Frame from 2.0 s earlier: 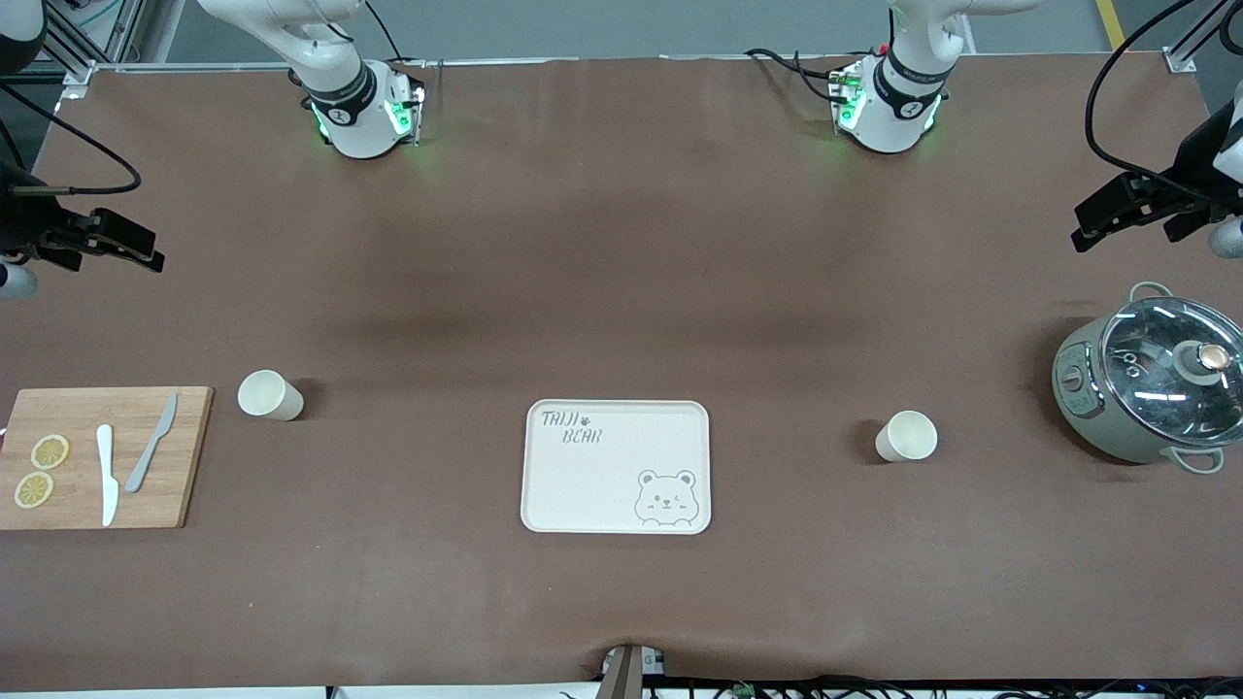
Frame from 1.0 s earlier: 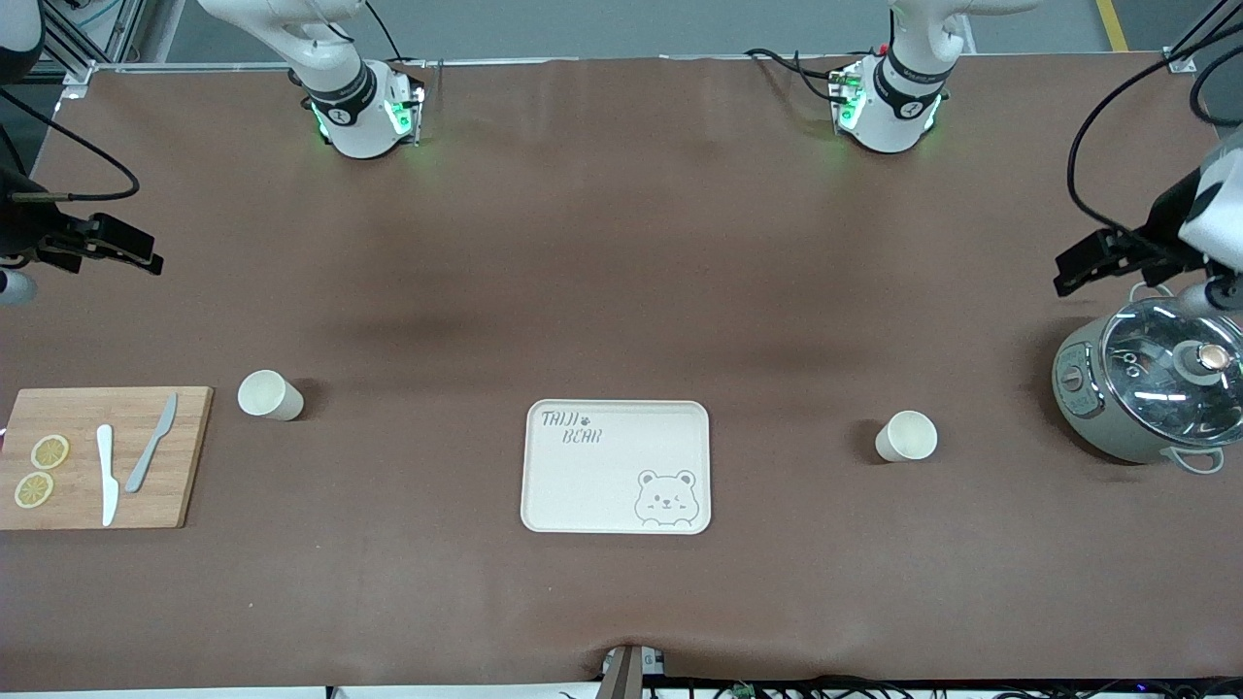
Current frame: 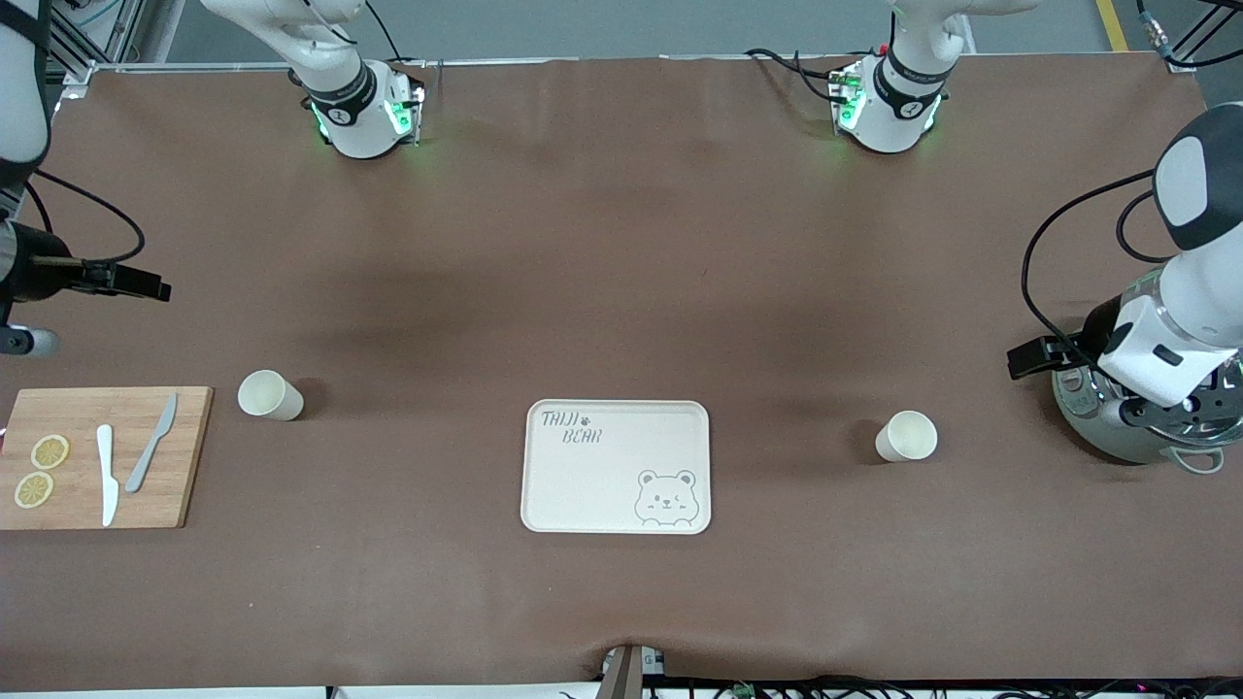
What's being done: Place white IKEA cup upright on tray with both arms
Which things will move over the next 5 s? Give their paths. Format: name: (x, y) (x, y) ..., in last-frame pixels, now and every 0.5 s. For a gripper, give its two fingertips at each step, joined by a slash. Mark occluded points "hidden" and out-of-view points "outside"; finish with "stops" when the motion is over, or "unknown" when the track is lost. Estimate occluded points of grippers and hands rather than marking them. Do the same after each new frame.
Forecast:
white cup: (270, 396) (270, 396) (270, 396) (270, 396) (270, 396) (270, 396) (270, 395) (264, 376) (262, 365) (296, 371) (334, 377)
robot's left gripper: (1014, 373)/(1086, 365) (1015, 391)/(1082, 381) (1004, 406)/(1069, 396) (995, 414)/(1059, 404) (983, 426)/(1045, 416) (976, 428)/(1038, 419) (945, 435)/(1001, 426) (927, 431)/(981, 423) (916, 429)/(966, 421) (918, 423)/(939, 420) (921, 426)/(924, 425)
robot's right gripper: (100, 287)/(166, 294) (133, 320)/(192, 328) (157, 329)/(213, 337) (170, 331)/(224, 339) (188, 353)/(238, 360) (213, 376)/(247, 385) (249, 376)/(259, 379) (237, 365)/(237, 365) (237, 352)/(238, 352) (271, 356)/(271, 357) (310, 360)/(310, 361)

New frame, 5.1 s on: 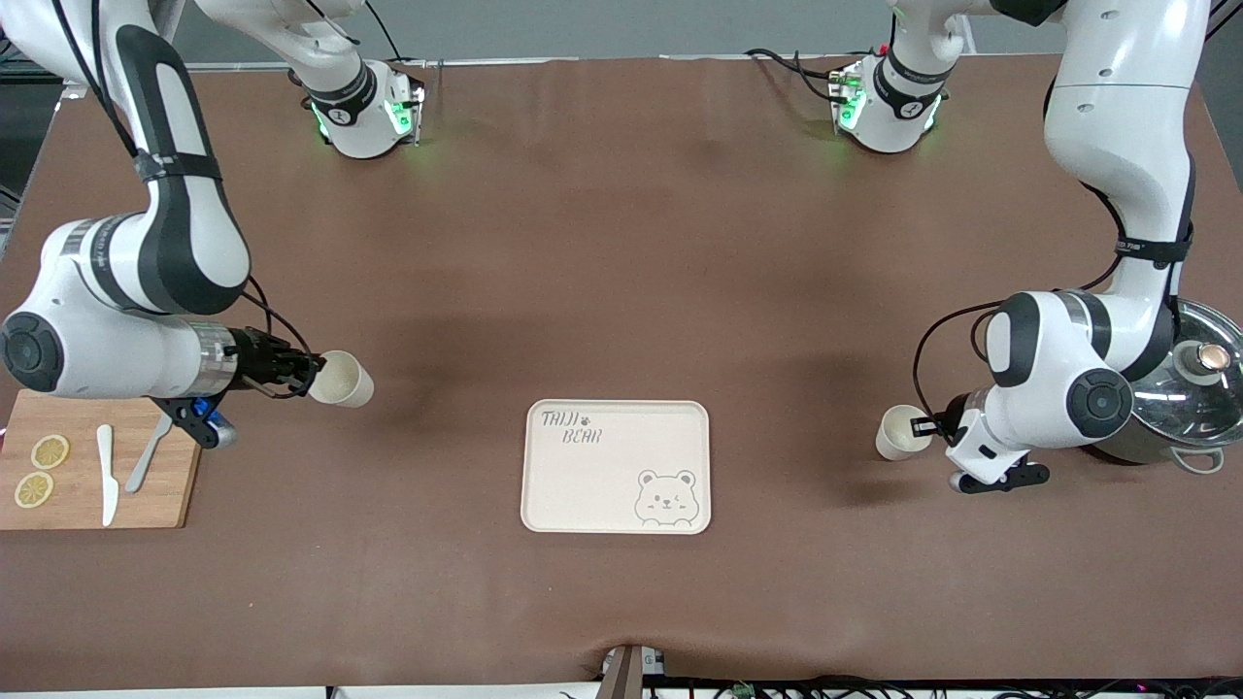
white cup: (342, 379) (368, 379) (398, 377) (427, 375) (450, 376) (504, 397) (533, 414) (538, 422) stops
white cup: (903, 433) (876, 436) (835, 431) (794, 425) (758, 431) (720, 446) (698, 451) (685, 449) (674, 447) stops
robot's left gripper: (922, 428)/(925, 427) (896, 431)/(898, 431) (850, 425)/(852, 424) (809, 415)/(811, 413) (771, 414)/(773, 413) (734, 436)/(735, 435) (700, 436)/(702, 434) (687, 432)/(688, 430) (681, 431)/(682, 429) (673, 443)/(687, 420) (690, 451)/(718, 405)
robot's right gripper: (320, 362)/(320, 363) (336, 363)/(337, 363) (377, 355)/(378, 356) (409, 355)/(410, 356) (420, 354)/(421, 354) (507, 369)/(508, 370) (523, 404)/(523, 405) (526, 417)/(526, 418) (511, 405)/(526, 436) (476, 399)/(499, 449) (358, 324)/(392, 378)

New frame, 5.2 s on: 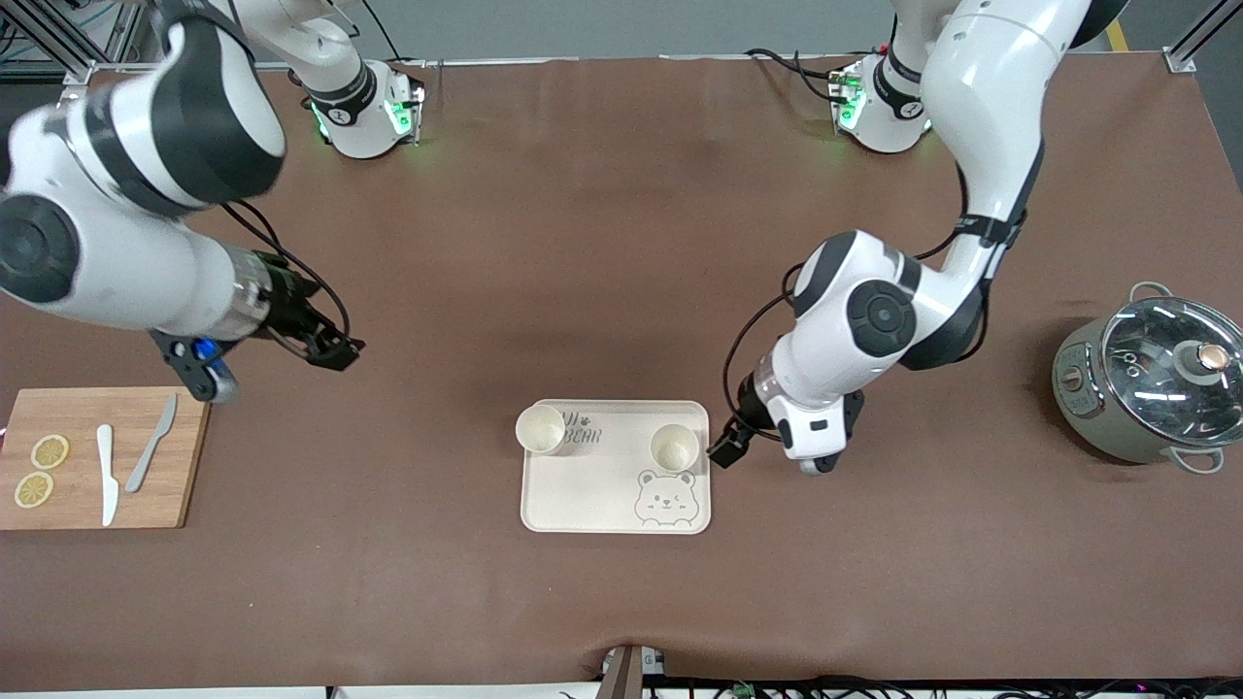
robot's left gripper: (712, 452)/(739, 404) (778, 445)/(809, 394) (866, 420)/(906, 372) (955, 371)/(1009, 331) (992, 335)/(1060, 309) (1023, 291)/(1103, 280) (1052, 287)/(1135, 282) (1050, 287)/(1133, 282) (1056, 263)/(1143, 257) (1079, 227)/(1168, 225) (1081, 218)/(1169, 215)
robot's right gripper: (317, 293)/(357, 346) (188, 262)/(244, 302) (137, 237)/(208, 251) (104, 228)/(179, 231) (95, 242)/(170, 241) (82, 243)/(159, 242) (90, 245)/(168, 241) (93, 244)/(172, 240) stops

